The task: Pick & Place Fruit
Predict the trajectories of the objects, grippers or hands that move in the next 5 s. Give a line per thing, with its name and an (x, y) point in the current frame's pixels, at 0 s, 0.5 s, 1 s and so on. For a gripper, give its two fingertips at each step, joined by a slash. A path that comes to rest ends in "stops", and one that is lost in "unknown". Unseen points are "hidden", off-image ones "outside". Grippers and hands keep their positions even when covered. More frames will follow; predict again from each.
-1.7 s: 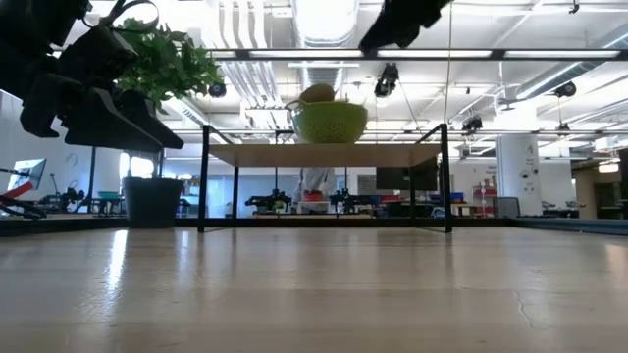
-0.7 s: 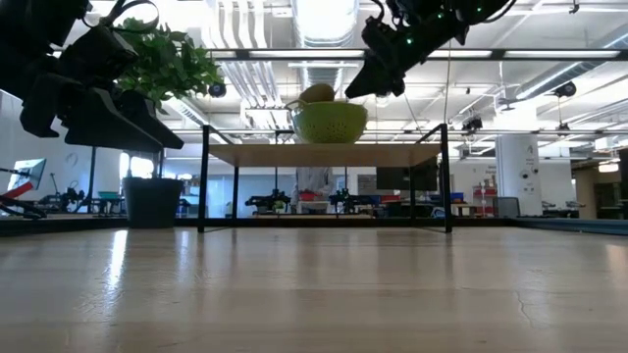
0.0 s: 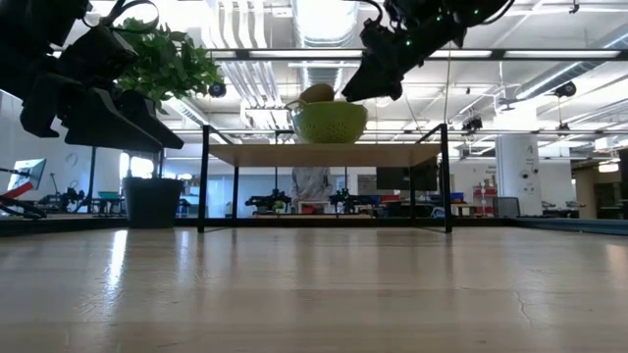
robot's right gripper: (341, 94)/(345, 99) (400, 69)/(401, 77) (487, 20)/(489, 48) outside outside outside outside outside outside outside outside

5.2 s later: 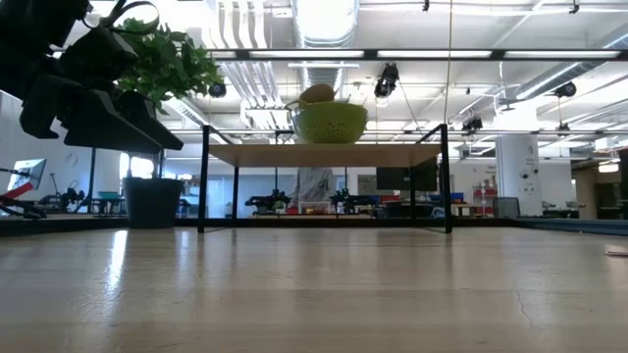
silver table knife: (618, 250) (618, 250) (618, 250) (601, 251) (592, 252) (584, 252) (584, 252) (583, 246) (567, 245) (559, 223) (542, 146)

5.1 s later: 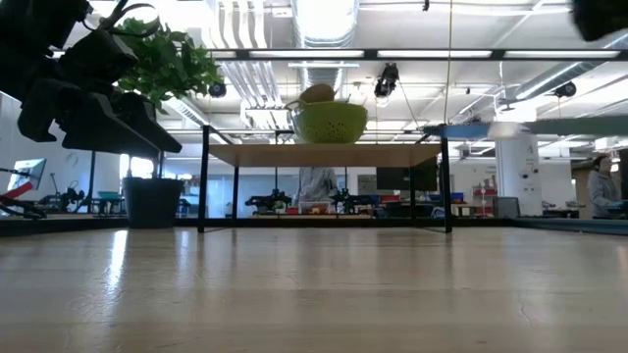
silver table knife: (538, 128) (461, 97) (438, 111) (414, 124) (402, 135) (405, 141) (409, 142) stops
robot's right gripper: outside (514, 101)/(515, 102) (456, 106)/(457, 107) (416, 112)/(417, 113) (414, 140)/(415, 140) (413, 140)/(416, 141) (412, 140)/(417, 142) (409, 138)/(421, 142) (396, 85)/(403, 88) (390, 17)/(390, 17) (420, 16)/(420, 17)

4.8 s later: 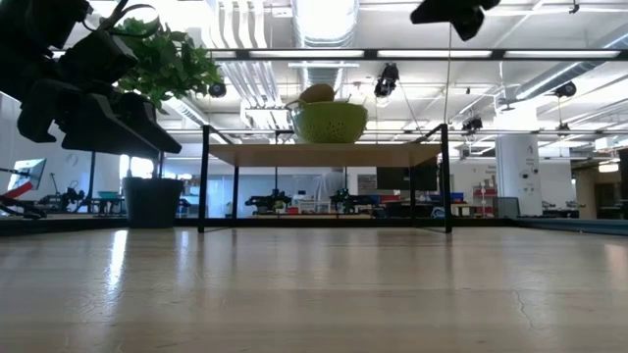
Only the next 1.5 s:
robot's right gripper: (410, 17)/(410, 18) (444, 20)/(444, 20) (480, 45)/(480, 45) (486, 55)/(485, 55)

